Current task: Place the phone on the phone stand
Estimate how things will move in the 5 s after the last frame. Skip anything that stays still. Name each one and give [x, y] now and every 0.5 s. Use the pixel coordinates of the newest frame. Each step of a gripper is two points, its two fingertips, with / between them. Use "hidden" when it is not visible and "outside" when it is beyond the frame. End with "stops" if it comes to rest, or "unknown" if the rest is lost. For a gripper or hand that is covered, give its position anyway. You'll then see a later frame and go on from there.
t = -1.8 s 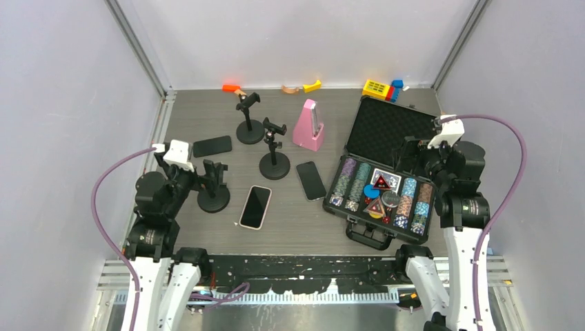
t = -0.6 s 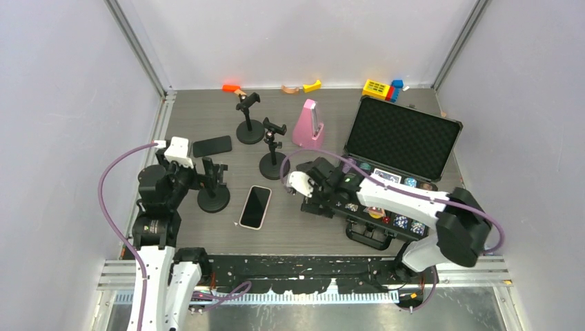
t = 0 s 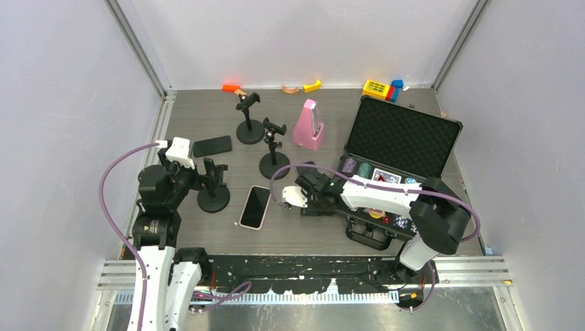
black round-base phone stand: [274, 152] [274, 152] [274, 152] [274, 152] [274, 152] [275, 157] [277, 173] [279, 187] [283, 197] [285, 202] [282, 203]
open black poker chip case: [390, 172] [423, 166] stops
robot's left gripper: [192, 159]/[220, 164] [193, 159]/[221, 165] [195, 158]/[223, 164] [211, 137]/[235, 148] [260, 131]/[280, 146] [269, 129]/[279, 134] [276, 144]/[281, 149] [281, 165]/[283, 172] [291, 179]/[291, 186] [287, 185]/[286, 193] [285, 184]/[282, 192]
robot's right gripper: [325, 208]/[325, 193] [354, 199]/[354, 187] [337, 187]/[347, 167] [307, 168]/[322, 152] [315, 172]/[329, 154] [323, 174]/[337, 157] [327, 179]/[340, 162] [326, 187]/[339, 171] [326, 188]/[338, 172] [326, 188]/[339, 172] [323, 183]/[337, 170]

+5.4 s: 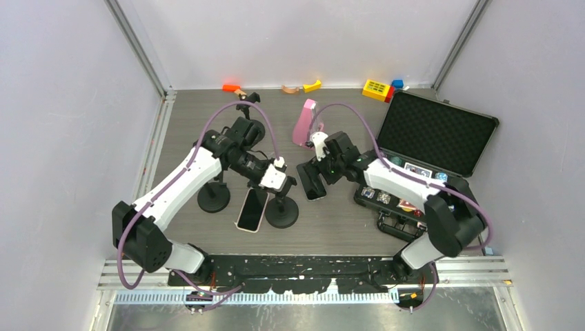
black phone with light blue edge: [311, 180] [311, 180] [311, 180] [315, 182] [318, 183] [319, 181] [317, 174] [313, 162] stops
robot's left gripper: [284, 185]/[281, 193] [284, 173]/[273, 202] [270, 161]/[268, 192] [258, 141]/[270, 167] [248, 127]/[268, 147] [246, 134]/[268, 147] [259, 137]/[280, 145] [283, 133]/[298, 133] [298, 145]/[308, 140] [303, 148]/[308, 145] [307, 148]/[308, 147]
robot's right gripper: [313, 184]/[330, 170] [304, 188]/[322, 175] [302, 186]/[321, 174] [306, 187]/[323, 175] [315, 193]/[327, 176] [315, 192]/[328, 176] [311, 182]/[324, 165] [306, 169]/[319, 152] stops

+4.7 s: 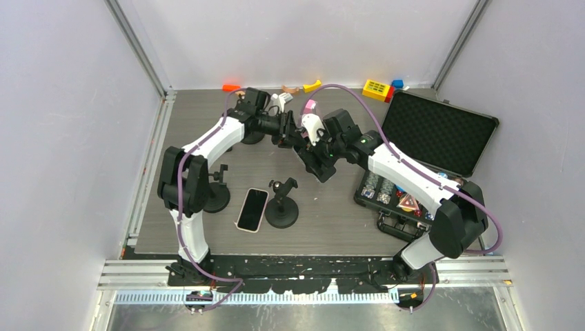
black phone with light blue edge: [314, 161] [315, 158] [312, 148] [309, 140] [309, 145] [309, 153] [312, 157] [315, 160] [314, 165] [313, 165] [315, 157]
robot's left gripper: [305, 148]/[308, 146] [307, 147]/[308, 146] [303, 133]/[304, 132] [301, 132]/[302, 131] [301, 133]/[302, 133] [300, 141]/[301, 142] [304, 141]/[305, 143] [307, 149]/[307, 151] [307, 152]/[307, 154] [306, 151]/[306, 153] [305, 132]/[306, 145]
robot's right gripper: [308, 169]/[321, 151] [309, 170]/[323, 152] [307, 161]/[323, 141] [308, 159]/[325, 140] [309, 159]/[325, 138] [313, 159]/[328, 139] [309, 161]/[316, 149] [307, 163]/[311, 153] [309, 163]/[313, 154] [312, 167]/[312, 166] [312, 159]/[313, 157]

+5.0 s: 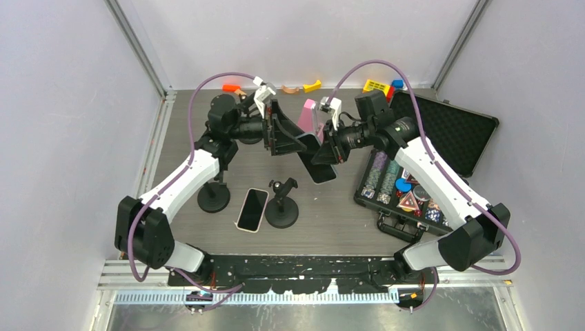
black phone with light blue edge: [316, 158] [307, 146] [305, 143] [305, 145] [290, 137] [266, 139] [256, 149] [255, 154] stops
black round-base phone stand: [282, 204] [282, 204] [282, 204] [282, 204] [282, 204] [282, 204] [282, 204] [282, 204] [282, 201] [284, 197] [287, 186]
robot's left gripper: [305, 134]/[306, 146] [307, 123]/[307, 131] [307, 129]/[307, 133] [307, 132]/[307, 133] [292, 125]/[292, 126] [268, 122]/[269, 124] [258, 139]/[259, 141] [258, 142]/[259, 144] stops
robot's right gripper: [313, 161]/[314, 159] [304, 149]/[305, 148] [303, 146]/[303, 145] [302, 148]/[303, 147] [307, 157]/[316, 143] [299, 190]/[304, 174] [294, 191]/[297, 182] [293, 188]/[296, 181] [292, 187]/[294, 183] [294, 182]/[295, 179] [299, 169]/[301, 166]

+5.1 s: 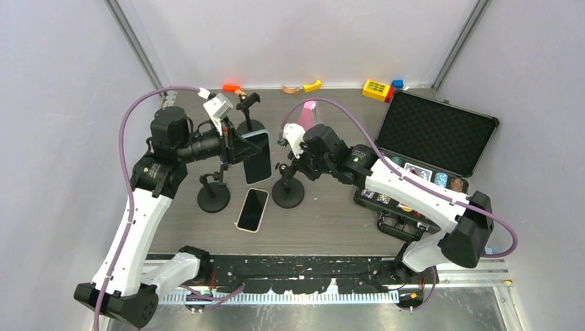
black phone with light blue edge: [256, 157] [264, 158] [270, 156] [271, 156] [271, 156] [272, 159] [285, 171] [300, 177] stops
robot's left gripper: [260, 145]/[261, 147] [267, 147]/[268, 149] [273, 144]/[274, 146] [273, 145]/[274, 147] [273, 145]/[274, 147] [273, 146]/[274, 148] [288, 159]/[288, 162] [306, 170]/[305, 173] [308, 169]/[307, 172] [308, 170]/[307, 173] [305, 165]/[304, 167]

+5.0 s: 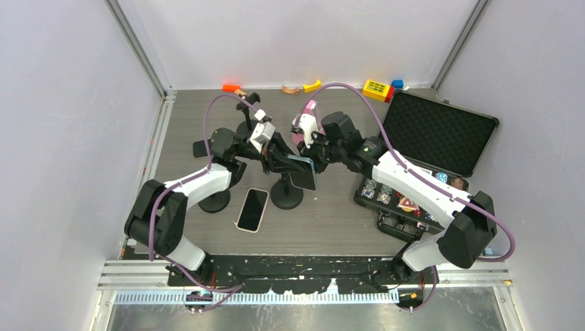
black phone with light blue edge: [302, 173] [298, 173] [295, 173] [293, 173] [293, 173] [292, 172] [291, 171] [290, 169] [289, 166] stops
robot's left gripper: [306, 165]/[305, 168] [302, 164]/[301, 167] [298, 165]/[298, 168] [296, 166]/[296, 169] [296, 166]/[296, 168] [294, 164]/[294, 167] [293, 163]/[293, 166] [291, 159]/[292, 162] [289, 156]/[290, 158] [288, 153]/[289, 155] [286, 151]/[287, 153]

